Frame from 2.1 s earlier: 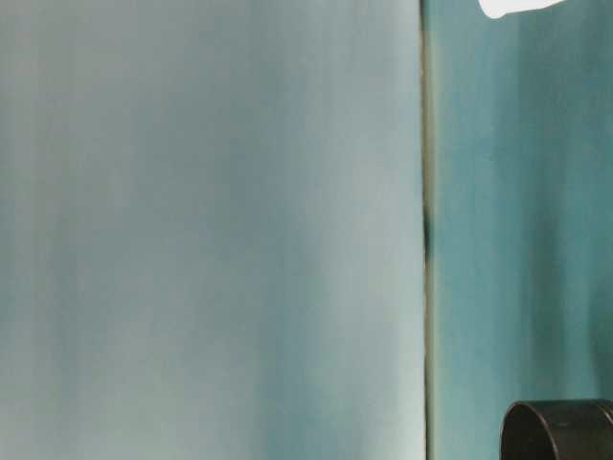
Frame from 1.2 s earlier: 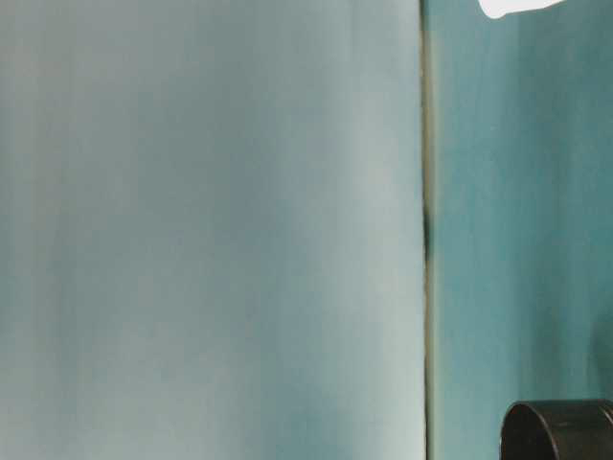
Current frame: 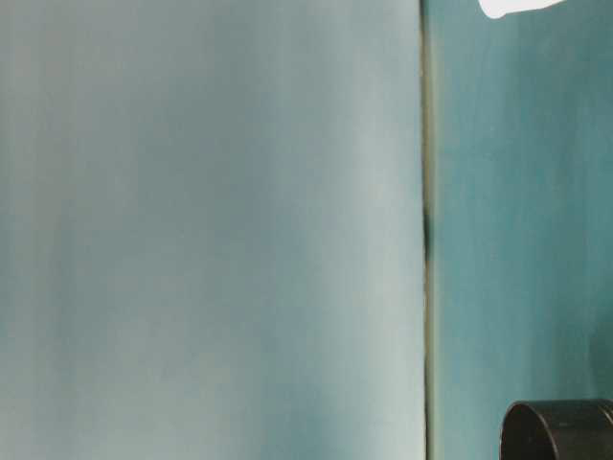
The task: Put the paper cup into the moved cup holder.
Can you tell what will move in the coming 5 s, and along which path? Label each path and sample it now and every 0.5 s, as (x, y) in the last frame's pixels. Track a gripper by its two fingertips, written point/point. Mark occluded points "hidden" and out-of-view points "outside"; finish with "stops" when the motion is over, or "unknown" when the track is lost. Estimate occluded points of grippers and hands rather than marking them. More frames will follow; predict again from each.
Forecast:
black metal cup holder: (560, 434) (560, 434) (560, 434) (560, 434) (560, 434) (560, 434) (559, 433) (539, 415) (520, 349) (508, 229) (534, 207)
robot's left gripper: outside outside outside outside outside outside outside outside (481, 420)/(496, 432) (497, 280)/(514, 284) (539, 264)/(558, 267)

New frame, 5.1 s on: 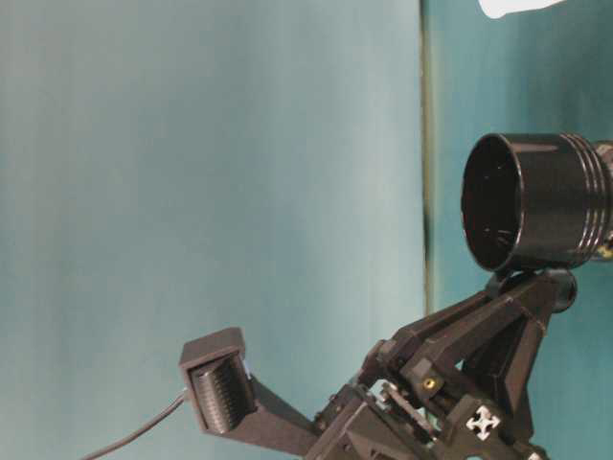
black metal cup holder: (539, 206) (548, 204) (556, 202) stops
robot's left gripper: (541, 263)/(561, 266) (580, 263)/(602, 267) (582, 261)/(603, 265) (555, 253)/outside (550, 260)/outside (463, 317)/(531, 347) (406, 381)/(460, 427) (403, 386)/(453, 432) (406, 393)/(456, 440) (403, 404)/(450, 452) (404, 405)/(452, 454)

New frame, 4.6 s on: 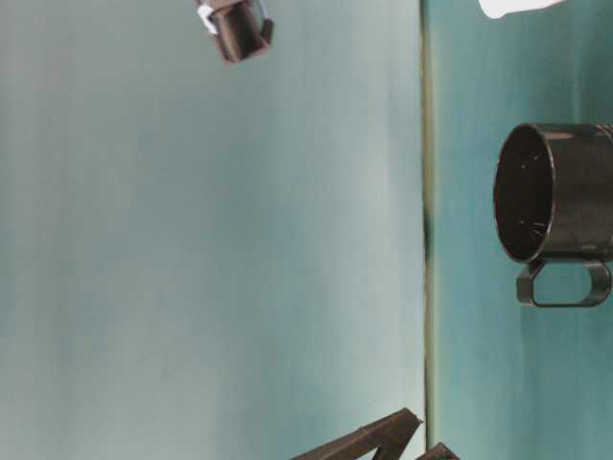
white paper cup: (515, 6) (514, 6) (490, 3) (385, 28) (367, 126) (396, 172) (446, 184) (483, 190) (501, 188) (506, 194) (506, 195)
robot's right gripper: outside outside outside outside (329, 121)/(330, 119) (368, 161)/(368, 159) (426, 176)/(426, 175) (447, 179)/(446, 178) (469, 177)/(468, 176) (478, 186)/(477, 184) (483, 195)/(474, 174)

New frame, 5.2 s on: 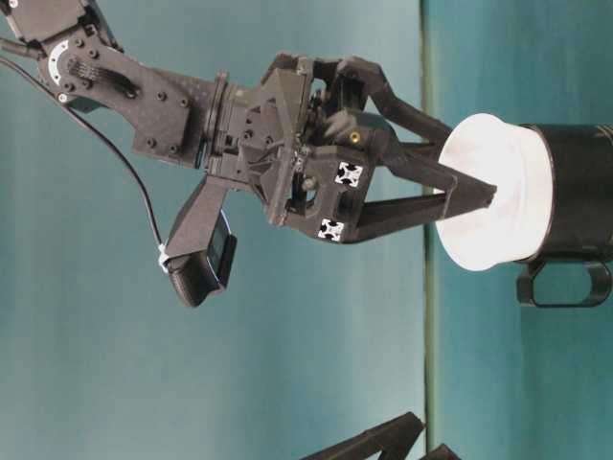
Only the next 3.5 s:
robot's right gripper: (490, 213)/(467, 160) (488, 220)/(465, 162) (449, 186)/(434, 135) (411, 175)/(405, 138) (384, 140)/(364, 140) (380, 143)/(361, 143) stops

